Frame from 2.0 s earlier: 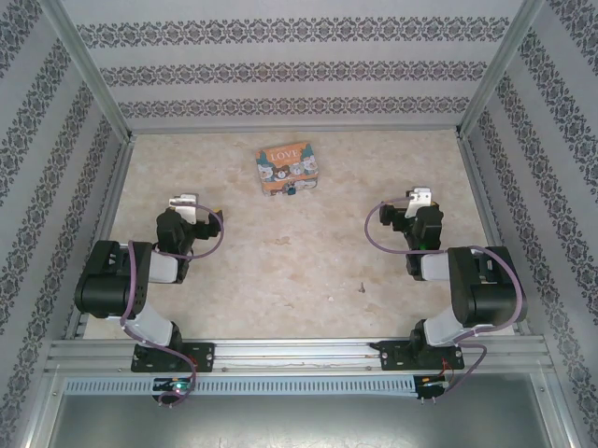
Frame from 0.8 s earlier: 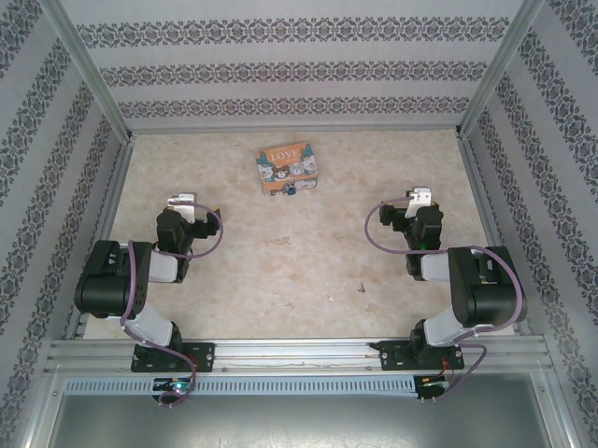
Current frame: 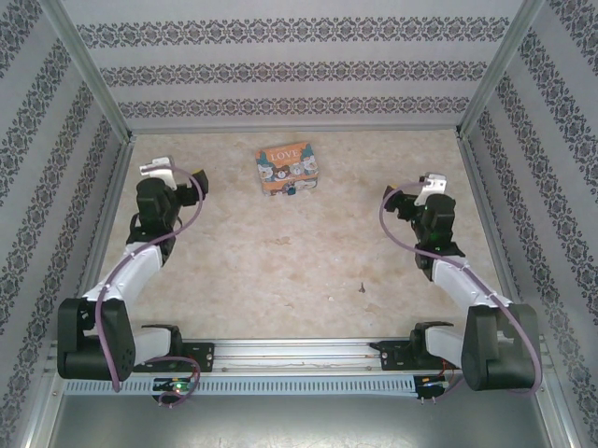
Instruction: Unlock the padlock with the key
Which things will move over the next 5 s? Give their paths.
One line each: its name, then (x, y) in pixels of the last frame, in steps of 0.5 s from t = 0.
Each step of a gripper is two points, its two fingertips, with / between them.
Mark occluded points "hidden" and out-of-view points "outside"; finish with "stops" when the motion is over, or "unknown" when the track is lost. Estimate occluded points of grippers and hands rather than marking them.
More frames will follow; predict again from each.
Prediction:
orange LOVE tin box: (287, 169) (287, 169) (287, 169) (287, 170) (289, 176) (293, 196) (296, 212) (297, 216) stops
small blue padlock: (291, 190) (291, 190) (291, 190) (290, 191) (291, 198) (297, 217) (301, 234) (296, 241) stops
robot's left gripper: (164, 178)/(197, 173) (201, 188)/(224, 175) (239, 184)/(254, 171) (259, 183)/(271, 172) (261, 190)/(274, 179) (266, 217)/(281, 207) (271, 232)/(287, 224) (267, 229)/(285, 222) (264, 225)/(284, 219) (244, 223)/(267, 220) (236, 221)/(261, 219)
robot's right gripper: (393, 187)/(425, 192) (338, 169)/(363, 176) (305, 156)/(327, 164) (293, 162)/(315, 169) (295, 175)/(317, 180) (299, 197)/(322, 201) (303, 210)/(328, 214) (301, 225)/(327, 228) (313, 228)/(341, 232) (350, 252)/(377, 256) (362, 292)/(378, 298)

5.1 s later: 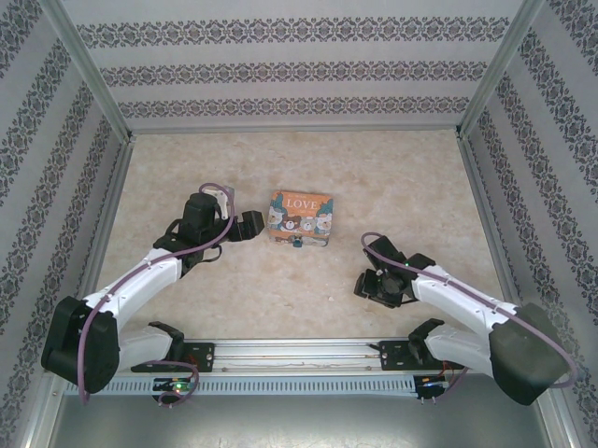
small metal key: hidden hidden hidden hidden (352, 249) (338, 233) (330, 227) (328, 224) stops
robot's left gripper: (236, 221)/(261, 219) (236, 222)/(261, 219) (236, 222)/(261, 220) (236, 222)/(261, 220) (242, 213)/(265, 211) (273, 202)/(289, 200) (307, 209)/(320, 209) (325, 213)/(334, 214) (330, 213)/(332, 213) (328, 213)/(328, 213) (324, 208)/(324, 208)
robot's right gripper: (361, 292)/(377, 298) (358, 283)/(372, 290) (361, 283)/(369, 287) (367, 286)/(367, 286) (355, 261)/(355, 261) (338, 237)/(338, 237) (332, 231)/(332, 231) (328, 230)/(328, 230) (329, 228)/(329, 228) (333, 223)/(339, 223) (326, 227)/(332, 226)

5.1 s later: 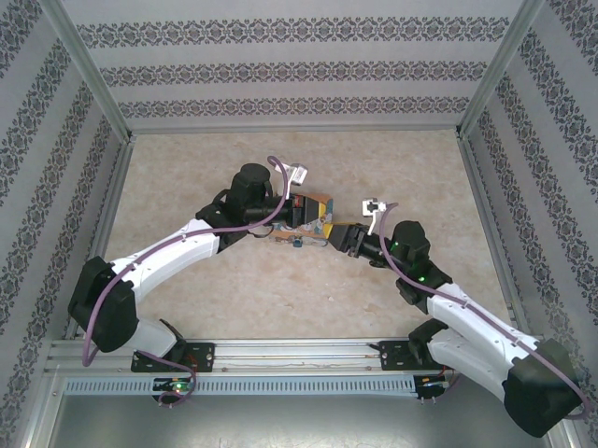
small blue padlock: (297, 242) (297, 242) (297, 242) (297, 242) (297, 242) (297, 240) (295, 235) (295, 233) stops
small metal key: (323, 222) (321, 218) (321, 217) (325, 221) (328, 224) (330, 225) (330, 226) (327, 220) (324, 214) (321, 209) (321, 209)
robot's left gripper: (324, 209)/(324, 209) (324, 209)/(325, 209) (324, 209)/(324, 209) (296, 196)/(309, 197) (267, 229)/(284, 226) (276, 240)/(293, 234) (280, 222)/(296, 216) (270, 224)/(287, 222) (263, 230)/(280, 233) (267, 232)/(284, 236) (271, 232)/(286, 236)
robot's right gripper: (324, 227)/(330, 226) (321, 222)/(324, 222) (322, 222)/(322, 222) (325, 226)/(325, 226) (331, 231)/(331, 231) (332, 232)/(332, 232) (332, 234)/(332, 234) (330, 233)/(330, 233) (323, 224)/(323, 224) (325, 214)/(325, 214) (322, 217)/(322, 217)

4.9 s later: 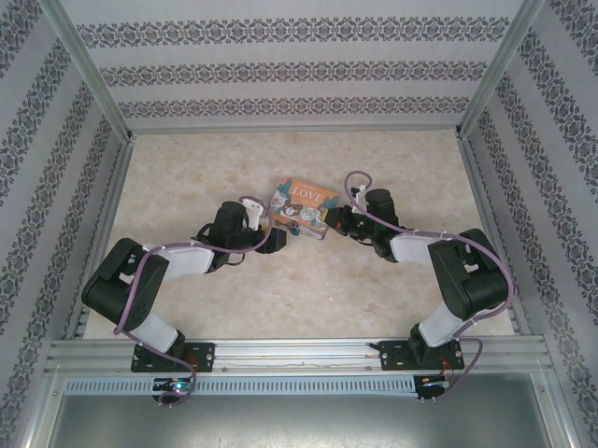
small metal key: (321, 209) (318, 209) (315, 196) hidden hidden hidden hidden (321, 217) (323, 244) (325, 257) (321, 259)
robot's left gripper: (270, 231)/(286, 235) (274, 232)/(288, 236) (278, 230)/(291, 234) (282, 226)/(295, 230) (291, 227)/(301, 231) (292, 228)/(301, 230) (295, 228)/(301, 230) (296, 239)/(302, 239) (297, 245)/(303, 244) (299, 245)/(305, 243) (303, 244)/(308, 242)
robot's right gripper: (323, 217)/(323, 217) (318, 217)/(318, 217) (317, 203)/(317, 203) (312, 208)/(312, 208) (312, 210)/(312, 210) (311, 210)/(312, 210) (310, 210)/(310, 210) (319, 215)/(319, 215) (324, 248)/(324, 248) (324, 266)/(324, 266) (322, 264)/(322, 264)

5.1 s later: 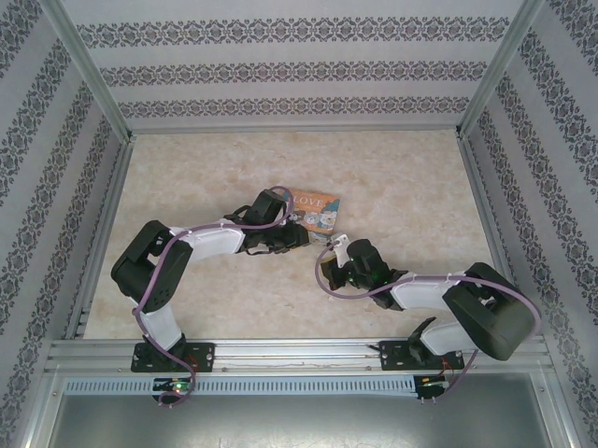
small metal key: (320, 259) (318, 255) (313, 244) (317, 245) (320, 244) (317, 239) (318, 239) (320, 240) stops
robot's right gripper: (322, 264)/(322, 264) (319, 259)/(319, 259) (314, 250)/(314, 250) (320, 255)/(320, 255) (323, 254)/(323, 254) (317, 244)/(317, 244) stops

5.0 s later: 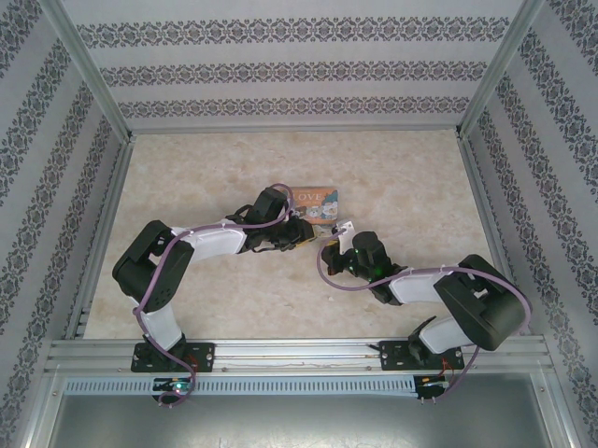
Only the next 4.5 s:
small metal key: (322, 240) (320, 237) (319, 233) (318, 231) (318, 230) (318, 235) (319, 241) (320, 246) (321, 251) (322, 255)
robot's left gripper: (309, 239)/(314, 236) (308, 237)/(313, 234) (309, 234)/(313, 231) (308, 233)/(312, 230) (308, 232)/(312, 229) (310, 239)/(316, 235) (310, 245)/(321, 238) (296, 236)/(309, 231) (278, 238)/(291, 234) (275, 245)/(286, 238)
robot's right gripper: (321, 246)/(321, 246) (318, 244)/(318, 244) (316, 239)/(317, 239) (314, 236)/(314, 236) (314, 235)/(314, 235) (318, 243)/(318, 243) (321, 249)/(321, 249) (323, 252)/(323, 252) (324, 253)/(324, 253) (320, 258)/(320, 258)

